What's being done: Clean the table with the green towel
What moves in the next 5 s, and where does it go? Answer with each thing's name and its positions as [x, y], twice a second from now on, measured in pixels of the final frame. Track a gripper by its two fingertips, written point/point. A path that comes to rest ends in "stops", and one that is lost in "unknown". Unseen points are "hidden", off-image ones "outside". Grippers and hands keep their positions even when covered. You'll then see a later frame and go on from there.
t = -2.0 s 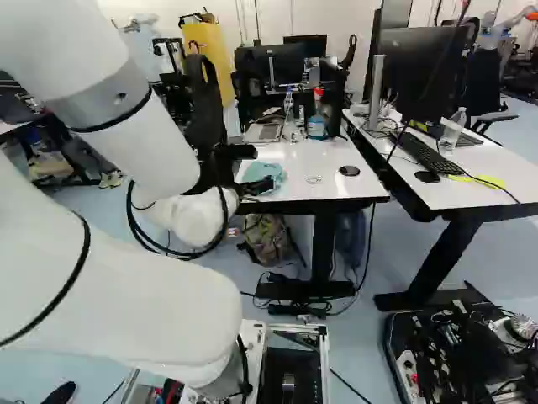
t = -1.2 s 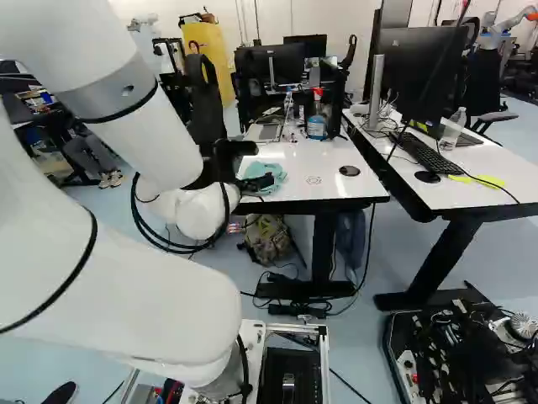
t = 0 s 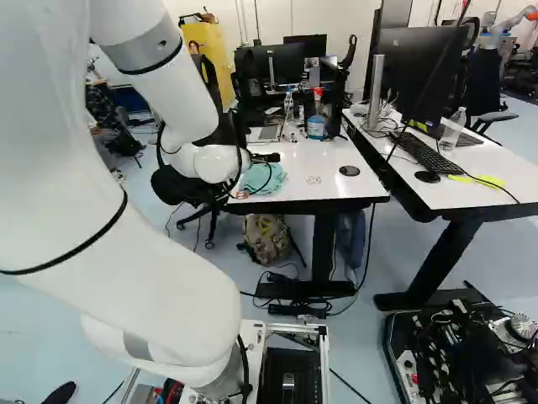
green towel: [262, 178] [262, 178] [262, 178] [262, 178] [262, 178] [262, 177] [262, 176] [264, 175] [274, 170] [286, 165] [299, 167]
robot's right gripper: [243, 165]/[277, 165] [246, 170]/[279, 170] [249, 175]/[281, 175] [250, 175]/[282, 176] [251, 179]/[282, 180] [252, 179]/[282, 180] [264, 181]/[271, 182] [266, 177]/[271, 178] [274, 168]/[279, 168] [286, 164]/[291, 164] [299, 165]/[304, 166]

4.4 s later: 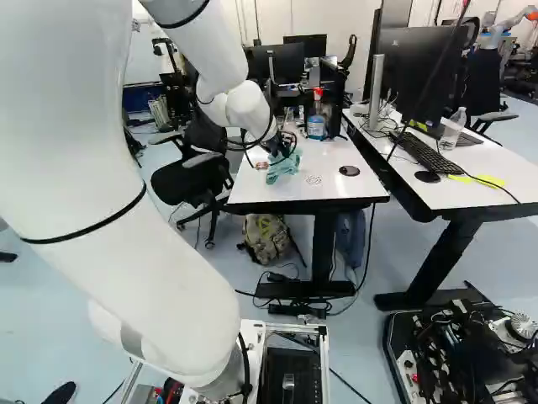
green towel: [283, 165] [296, 166] [309, 168] [315, 171] [316, 176] [317, 179] [316, 180] [314, 178] [313, 174] [314, 175] [318, 178]
robot's right gripper: [284, 164]/[288, 164] [297, 165]/[302, 165] [310, 166]/[315, 167] [319, 170]/[325, 171] [319, 179]/[324, 180] [318, 181]/[324, 182] [317, 186]/[322, 187] [316, 185]/[321, 186] [314, 178]/[318, 179] [314, 180]/[318, 181] [324, 186]/[329, 187]

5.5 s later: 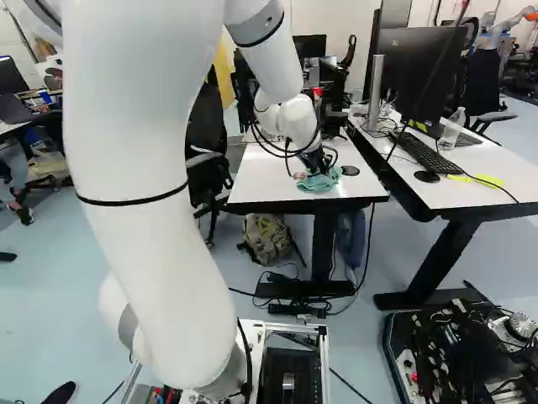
green towel: [319, 178] [313, 180] [310, 181] [315, 181] [321, 182] [320, 180] [307, 178] [294, 176] [284, 173] [274, 169] [266, 165]
robot's right gripper: [321, 183]/[326, 184] [310, 184]/[315, 185] [314, 186]/[319, 187] [327, 186]/[332, 187] [333, 188]/[338, 190] [322, 181]/[327, 182] [308, 178]/[314, 179] [295, 176]/[300, 177] [282, 174]/[287, 175] [271, 170]/[276, 171] [266, 165]/[270, 165]

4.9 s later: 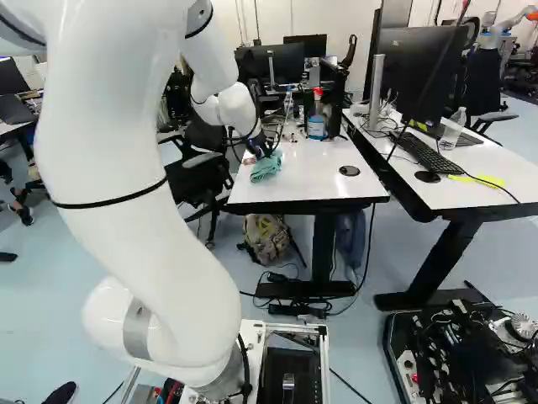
green towel: [266, 166] [264, 163] [261, 159] [260, 158] [260, 159] [260, 159] [256, 155] [259, 154] [264, 157] [260, 159] [256, 159]
robot's right gripper: [267, 166]/[271, 166] [262, 161]/[267, 160] [260, 156]/[265, 156] [261, 160]/[265, 160] [261, 164]/[266, 164] [261, 164]/[265, 164] [256, 160]/[260, 160] [261, 158]/[265, 158] [268, 161]/[272, 161] [264, 165]/[268, 165] [257, 163]/[262, 163]

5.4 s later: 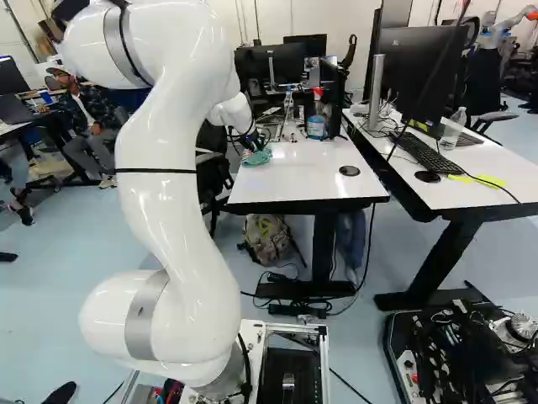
green towel: [256, 155] [262, 153] [270, 155] [269, 158] [263, 162] [252, 165] [246, 166] [245, 165] [249, 161] [254, 158] [260, 154]
robot's right gripper: [259, 159]/[263, 159] [264, 157]/[268, 157] [274, 158]/[278, 158] [272, 163]/[277, 163] [265, 164]/[269, 164] [254, 166]/[259, 165] [246, 167]/[251, 167] [247, 166]/[251, 166] [251, 161]/[256, 161] [259, 156]/[264, 156] [262, 156]/[266, 156]

